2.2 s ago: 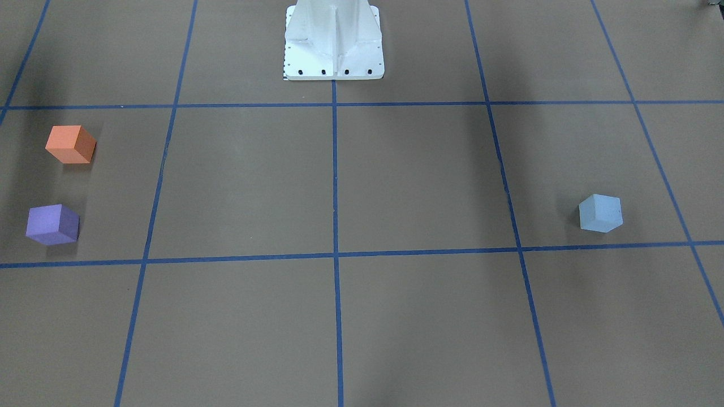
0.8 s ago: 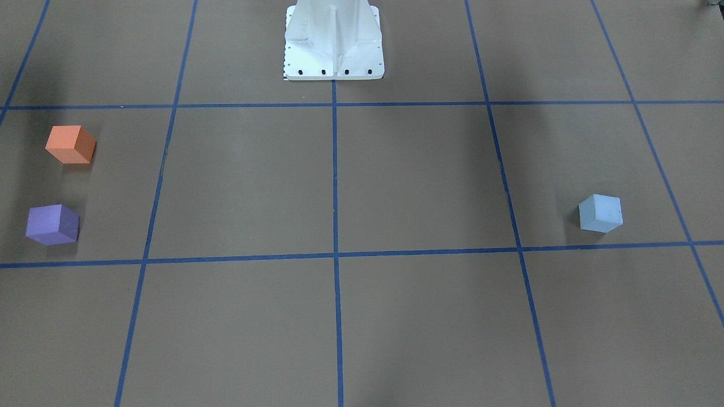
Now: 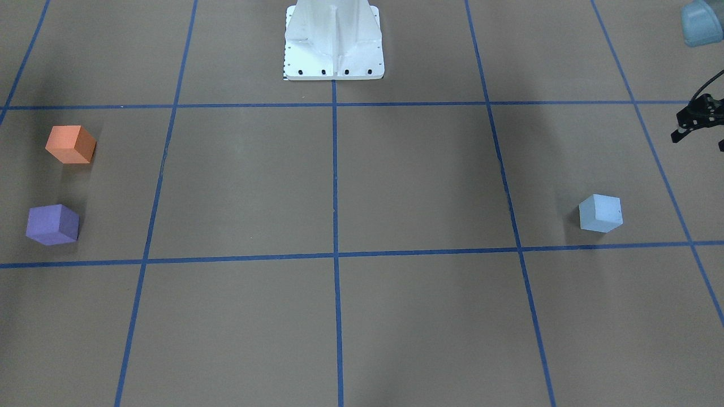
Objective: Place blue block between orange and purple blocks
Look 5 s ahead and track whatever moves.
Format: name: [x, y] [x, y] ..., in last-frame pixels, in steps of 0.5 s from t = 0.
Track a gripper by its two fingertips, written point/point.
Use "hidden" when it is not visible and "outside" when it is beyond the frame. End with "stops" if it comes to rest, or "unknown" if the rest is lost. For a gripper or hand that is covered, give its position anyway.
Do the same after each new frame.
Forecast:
light blue block: [601, 213] [601, 213] [600, 213] [600, 213] [600, 214] [563, 211] [503, 204] [425, 196] [347, 187] [333, 185] [333, 185]
robot's left gripper: [717, 150]/[671, 141] [664, 166]/[624, 157] [639, 194]/[599, 185] [629, 209]/[590, 200] [619, 215]/[582, 207] [591, 216]/[568, 212] [484, 198]/[463, 197] [372, 174]/[351, 175] [349, 174]/[321, 176] [355, 168]/[316, 168] [447, 147]/[404, 140]
robot's right gripper: outside outside outside outside outside outside outside outside outside outside [12, 154]/outside

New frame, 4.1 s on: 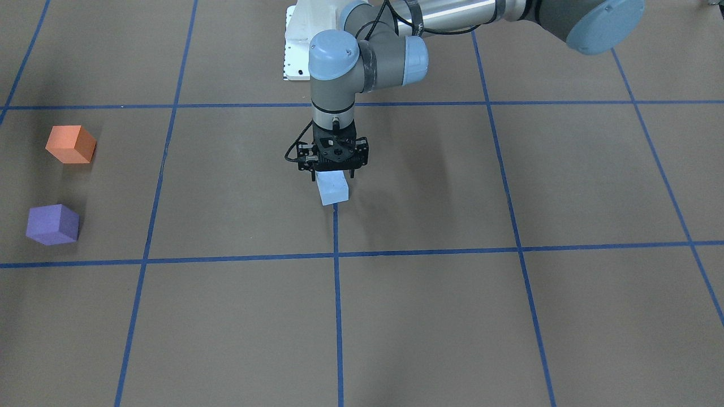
light blue block: [333, 185] [333, 185] [333, 185] [333, 185] [333, 185] [333, 185] [327, 187] [305, 194] [245, 193] [117, 175] [44, 168]
robot's left gripper: [351, 174]/[319, 176] [361, 165]/[321, 164] [474, 145]/[431, 137] [636, 145]/[589, 131] outside outside outside outside outside stops
robot's right gripper: outside outside [35, 156]/outside [189, 151]/[140, 166] [302, 152]/[257, 165] [350, 175]/[309, 185] [355, 184]/[318, 194] [347, 189]/[323, 195] [267, 202]/[240, 207] [120, 180]/[92, 183] [59, 169]/[32, 171]

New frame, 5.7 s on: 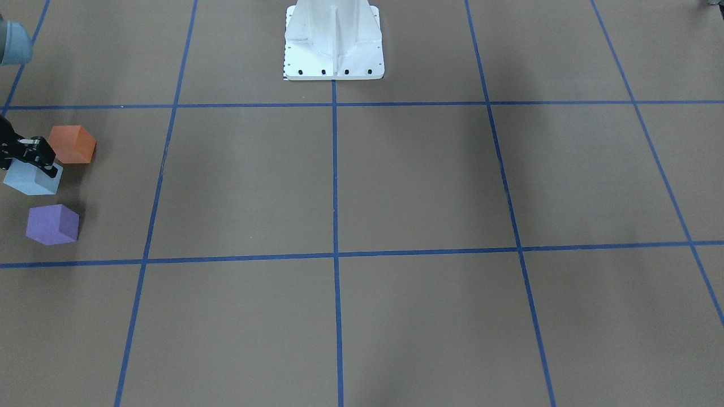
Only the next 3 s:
light blue block: [33, 175] [48, 177] [56, 179] stops
robot's right gripper: [67, 177]/[41, 179] [78, 179]/[53, 180] [84, 177]/[48, 180] [66, 170]/[24, 175] outside outside outside

